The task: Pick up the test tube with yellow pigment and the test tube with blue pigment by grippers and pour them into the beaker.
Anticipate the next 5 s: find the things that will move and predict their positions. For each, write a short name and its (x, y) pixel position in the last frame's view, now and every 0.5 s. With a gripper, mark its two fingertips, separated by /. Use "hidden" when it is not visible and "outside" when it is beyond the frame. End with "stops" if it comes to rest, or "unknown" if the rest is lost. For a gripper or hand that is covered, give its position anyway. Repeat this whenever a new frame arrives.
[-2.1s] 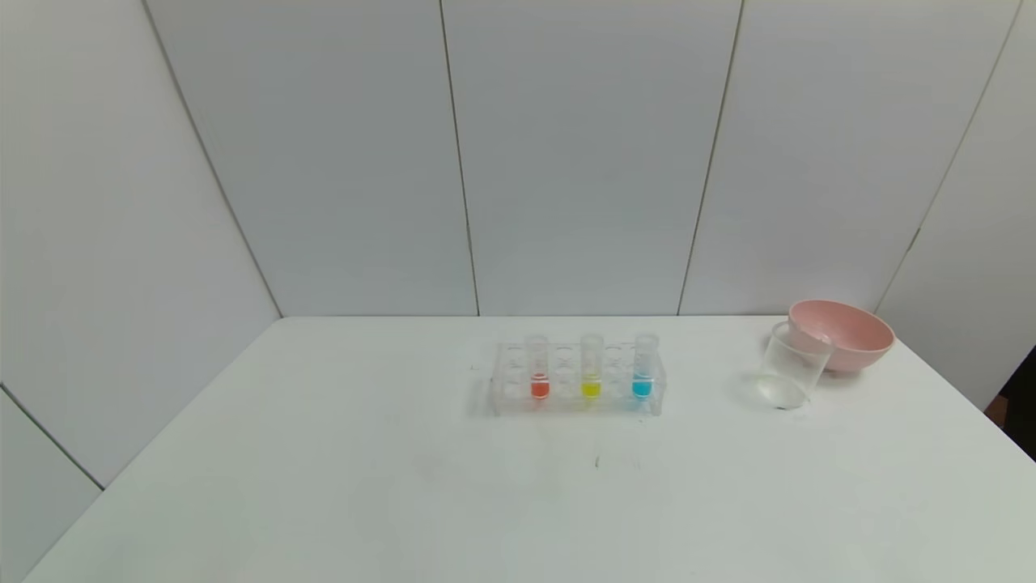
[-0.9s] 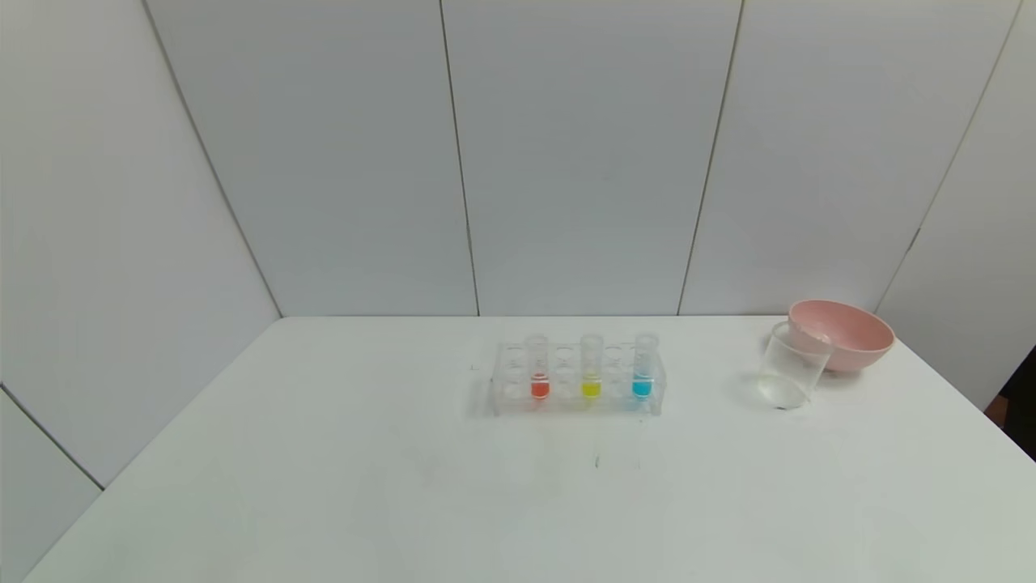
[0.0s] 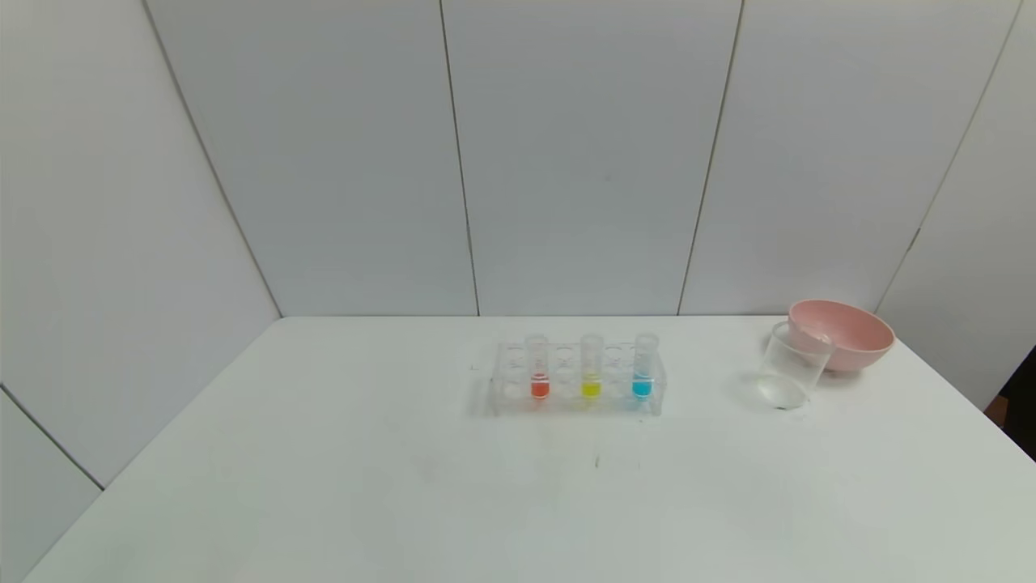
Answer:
robot's right gripper: outside (896, 424)/(984, 412) (798, 444)/(888, 435) (692, 435)/(781, 427) (591, 409)/(677, 401) (564, 397)/(643, 390) (558, 378)/(632, 373) (556, 367)/(626, 362) (556, 357)/(624, 353) (560, 339)/(625, 337) (561, 339)/(624, 337)

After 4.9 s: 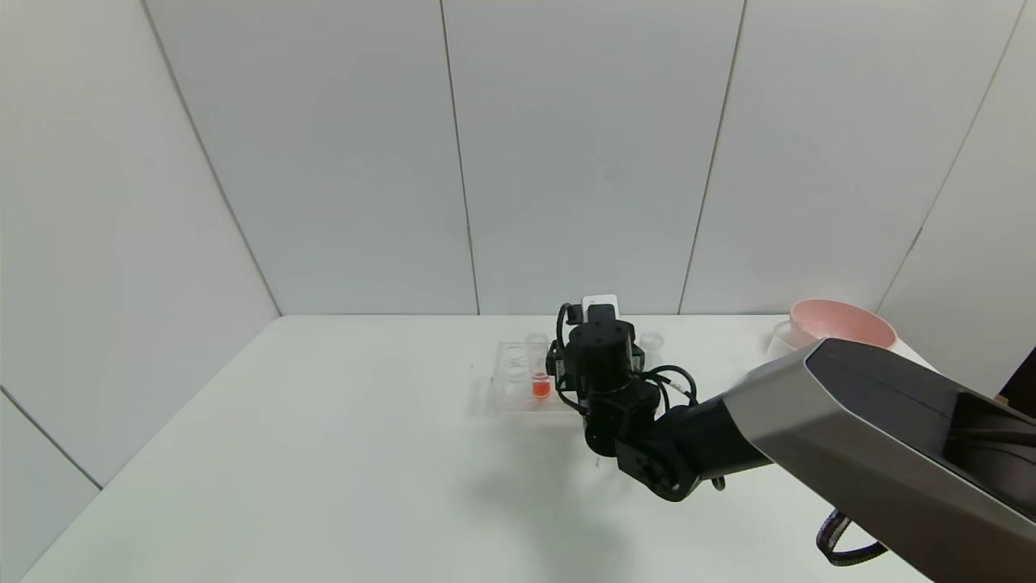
test tube with yellow pigment: hidden hidden hidden hidden hidden (614, 335) (677, 352) (776, 357) (884, 345) (897, 328) (897, 317)
robot's right gripper: (562, 339)/(625, 337) (578, 338)/(606, 337) (580, 337)/(601, 336) (580, 304)/(603, 302) (576, 284)/(600, 282) (583, 297)/(607, 292) (635, 320)/(656, 311) (747, 362)/(759, 349) (835, 324)/(845, 312) (849, 315)/(858, 300) (851, 311)/(861, 296)

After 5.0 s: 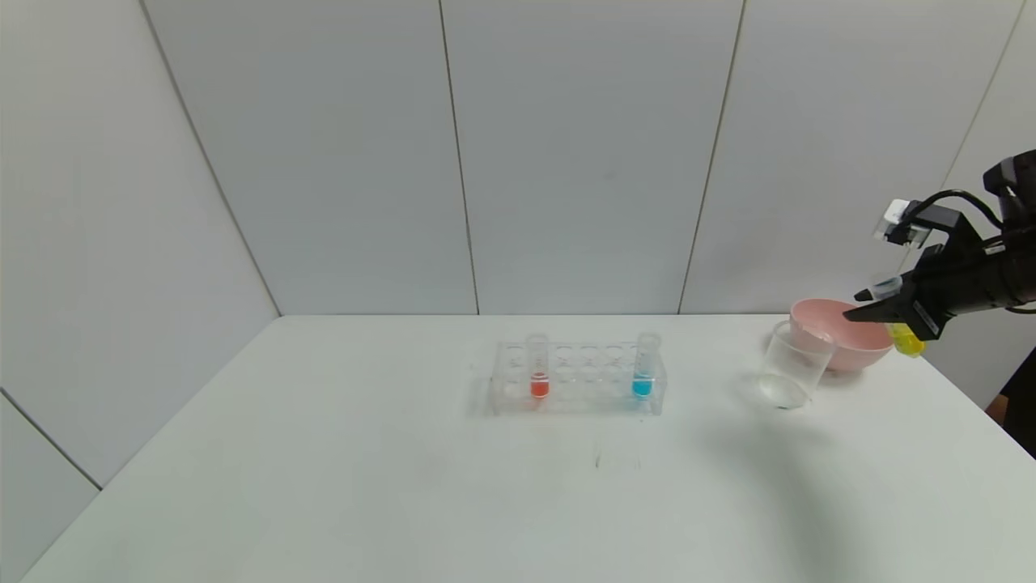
test tube with yellow pigment: (897, 317) (899, 312) (901, 319) (900, 321) (895, 321) (891, 322) (890, 325) (885, 328) (880, 330) (884, 328) (894, 322)
robot's right gripper: (851, 311)/(861, 296) (850, 308)/(859, 293) (854, 320)/(861, 303) (858, 328)/(864, 310) (853, 331)/(858, 312) (850, 334)/(854, 315) (854, 337)/(858, 317) (848, 339)/(851, 320) (847, 343)/(848, 323) (852, 342)/(853, 321) (863, 338)/(863, 317)

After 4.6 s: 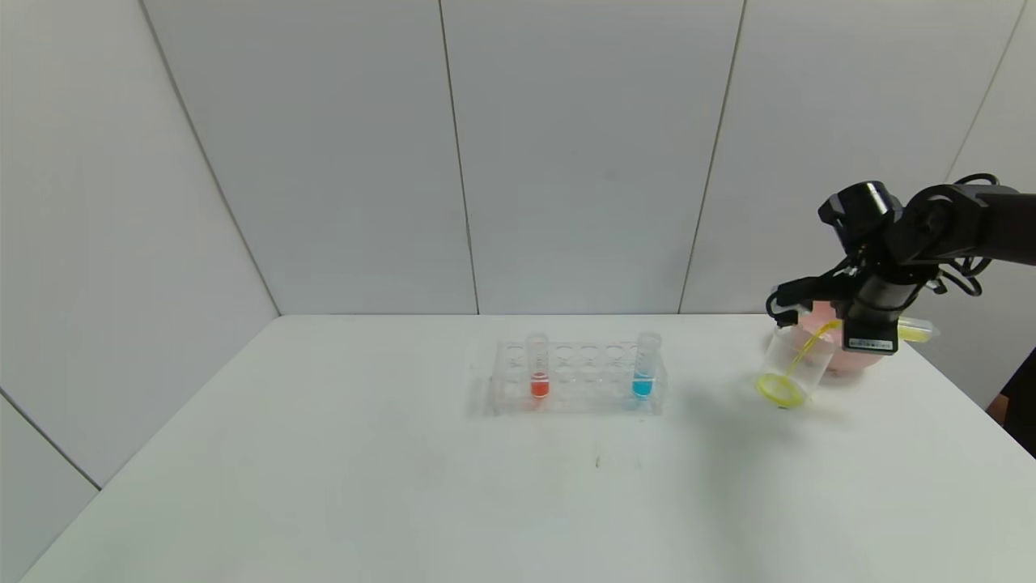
test tube with yellow pigment: (885, 327) (897, 321) (899, 317) (896, 315) (891, 304) (873, 281) (854, 258) (849, 257) (853, 271) (854, 285) (842, 302)
robot's right gripper: (854, 341)/(854, 320) (866, 337)/(865, 316) (861, 335)/(859, 313) (861, 332)/(858, 310) (875, 326)/(873, 304) (827, 322)/(833, 303) (810, 249)/(828, 241) (836, 234)/(856, 229) (855, 259)/(875, 259) (840, 257)/(859, 257) (822, 270)/(854, 270)

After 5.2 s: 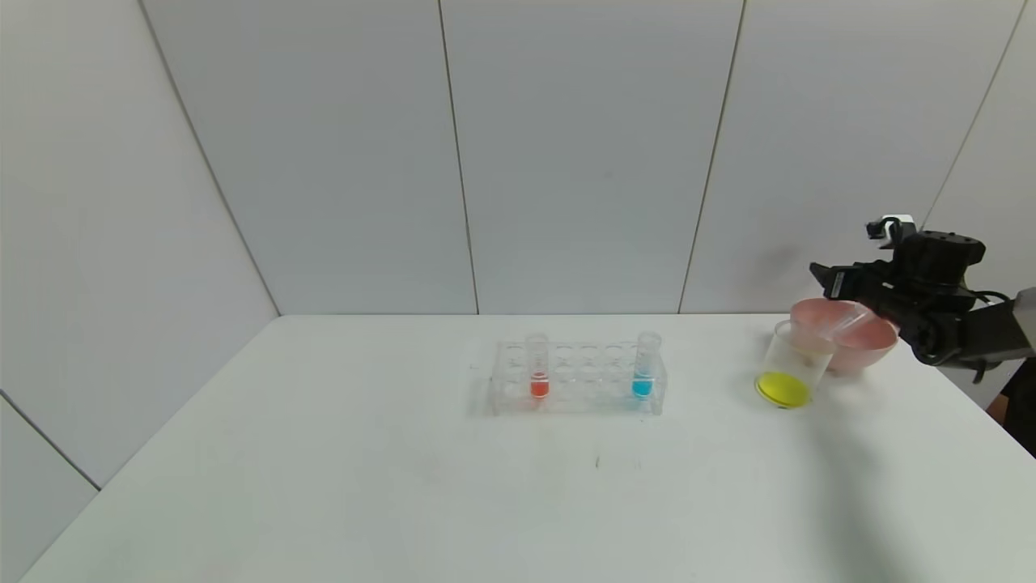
robot's right gripper: (817, 262)/(857, 263) (776, 237)/(828, 237) (713, 268)/(769, 266) (694, 309)/(763, 306) (657, 353)/(733, 352) (635, 365)/(712, 364) (631, 352)/(703, 352) (619, 341)/(685, 341) (629, 333)/(671, 333) (638, 334)/(658, 334) (640, 324)/(661, 324)

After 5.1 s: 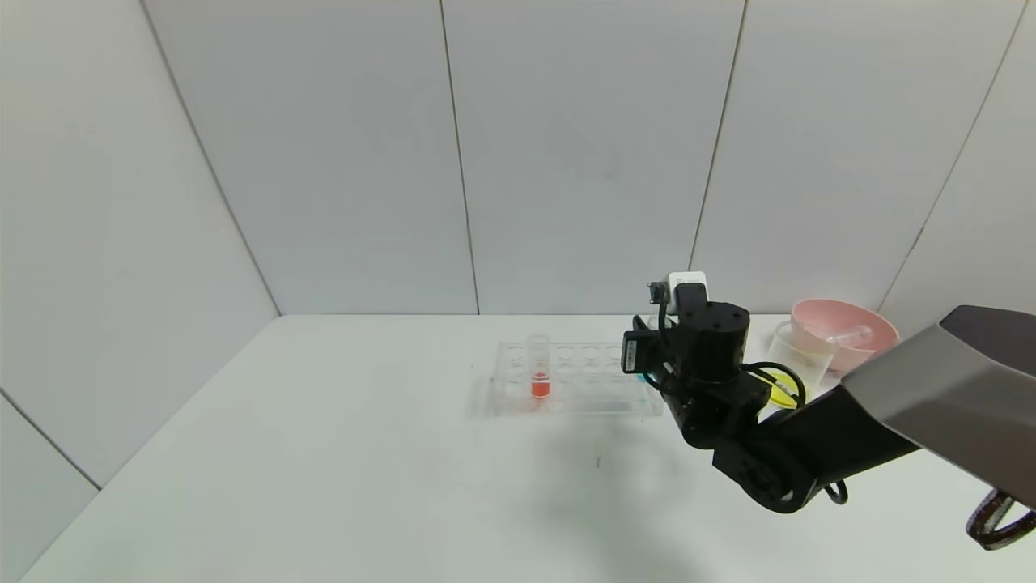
test tube with blue pigment: (651, 355) (661, 333) (683, 326) (753, 340) (850, 352) (916, 344) (919, 334) (898, 326) (904, 323) (905, 314) (900, 311)
robot's right gripper: (643, 316)/(664, 315) (651, 295)/(674, 294) (666, 288)/(689, 287) (719, 304)/(737, 298) (820, 327)/(834, 318) (877, 322)/(889, 310) (878, 320)/(886, 307) (857, 316)/(864, 303) (869, 320)/(876, 304) (859, 314)/(866, 296) (852, 315)/(858, 296)

